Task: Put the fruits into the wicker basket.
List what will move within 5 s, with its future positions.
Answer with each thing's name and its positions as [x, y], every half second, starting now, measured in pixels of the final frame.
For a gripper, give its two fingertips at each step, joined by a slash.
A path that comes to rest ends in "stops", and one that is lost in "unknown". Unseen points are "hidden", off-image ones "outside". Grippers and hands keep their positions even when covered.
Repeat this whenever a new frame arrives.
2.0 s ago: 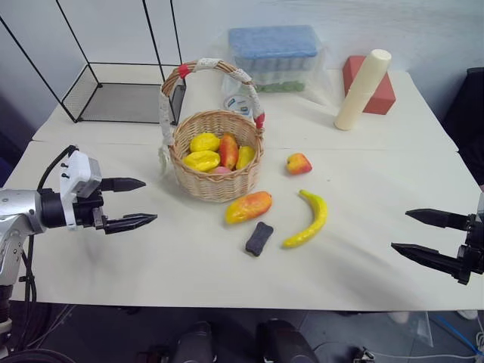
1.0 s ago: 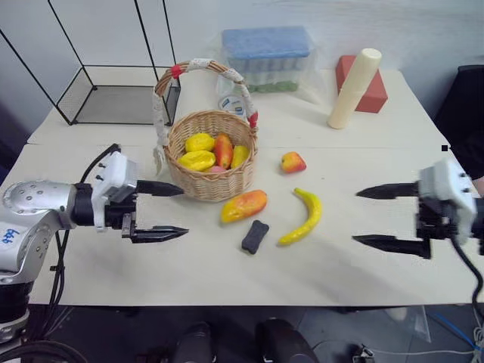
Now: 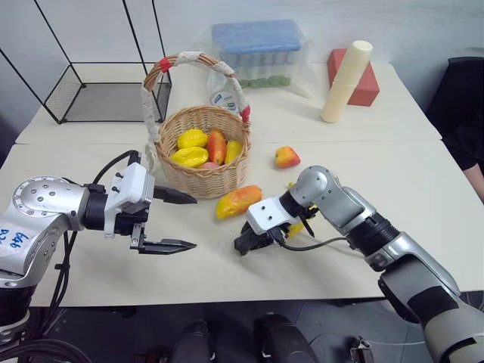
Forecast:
black and yellow eraser: [248, 237] [303, 235] [358, 233] [408, 233] stops
orange-yellow mango: [239, 201] [241, 201] [243, 201] [249, 202] [250, 200] [252, 198] [254, 197] [257, 198] [259, 196] [255, 188] [240, 164]
yellow banana: [303, 213] [306, 213] [308, 213] [314, 215] stops
small red-yellow peach: [287, 157] [290, 158] [293, 158] [299, 159] stops
wicker basket: [203, 147] [207, 147] [210, 147] [216, 146] [218, 146] [217, 146] [216, 146] [218, 144] stops
left gripper: [198, 201]/[197, 245] [209, 193]/[209, 235] [220, 186]/[221, 225] [230, 183]/[234, 219] [242, 190]/[250, 222] [240, 188]/[247, 219] [239, 186]/[245, 215] [241, 183]/[248, 216] [250, 187]/[254, 213] [245, 178]/[249, 195] [227, 150]/[238, 168]
right gripper: [241, 231]/[244, 251] [306, 218]/[298, 239] [371, 205]/[352, 227] [392, 184]/[376, 221] [359, 185]/[344, 227] [358, 179]/[342, 220] [356, 172]/[341, 213] [356, 170]/[341, 210] [357, 167]/[342, 208] [357, 166]/[341, 206] [359, 162]/[341, 201]

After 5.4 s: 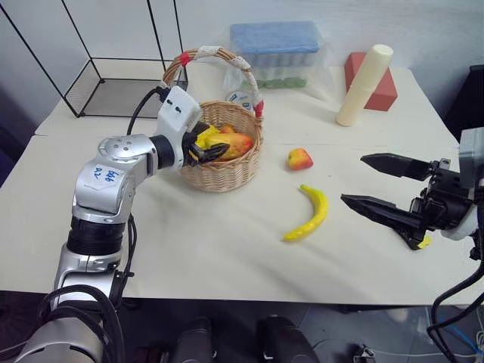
black and yellow eraser: [411, 234] [410, 233] [408, 233] [405, 231] hidden hidden [400, 225] hidden hidden hidden [399, 225]
orange-yellow mango: [228, 144] [226, 144] [226, 144] [221, 144] [214, 144] stops
yellow banana: [315, 214] [317, 214] [318, 213] [307, 205] [232, 160] [208, 141] [193, 129] stops
small red-yellow peach: [300, 159] [299, 159] [299, 158] [295, 158] hidden hidden [288, 157] [288, 157] [286, 157] [286, 156] [233, 127]
wicker basket: [216, 141] [216, 141] [215, 141] [210, 141] [203, 141] stops
left gripper: [213, 127]/[230, 146] [214, 136]/[226, 166] [218, 152]/[221, 189] [211, 154]/[211, 196] [171, 129]/[183, 164] [166, 130]/[180, 165] [175, 127]/[188, 164] [202, 128]/[210, 167] [207, 127]/[216, 167] [206, 125]/[216, 164] [169, 120]/[184, 155]
right gripper: [360, 158]/[340, 197] [341, 180]/[330, 211] [317, 201]/[318, 225] [291, 209]/[294, 222] [227, 160]/[225, 177] [205, 129]/[202, 154] [212, 117]/[205, 148] [291, 146]/[272, 172] [296, 150]/[280, 171] [290, 150]/[280, 166] [239, 119]/[227, 141]

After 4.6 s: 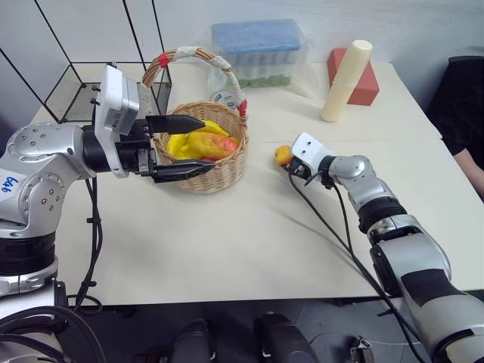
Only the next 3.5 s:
black and yellow eraser: hidden [399, 225] [397, 224] [394, 221] [391, 219] [395, 221] [399, 224] [402, 226]
orange-yellow mango: [213, 145] [213, 145] [211, 145] [207, 144] [205, 144] [245, 144] [286, 144] [340, 148]
yellow banana: [194, 129] [194, 130] [193, 130] [190, 129] [189, 129] [232, 128] [274, 127] [330, 129]
small red-yellow peach: [287, 156] [220, 119] [190, 127] [186, 145] [185, 160] [223, 158] [260, 157] [310, 157]
wicker basket: [201, 141] [202, 141] [200, 141] [196, 140] [194, 141] [238, 141] [282, 142] [340, 146]
left gripper: [206, 124]/[216, 163] [160, 119]/[175, 153] [162, 115]/[179, 149] [168, 113]/[185, 147] [172, 112]/[189, 146] [190, 114]/[204, 148] [208, 115]/[220, 151] [225, 118]/[234, 153]
right gripper: [290, 150]/[280, 165] [227, 111]/[213, 135] [211, 100]/[199, 121] [225, 96]/[212, 112] [229, 100]/[220, 106] [279, 103]/[270, 108] [330, 106]/[321, 110] [396, 114]/[386, 117]

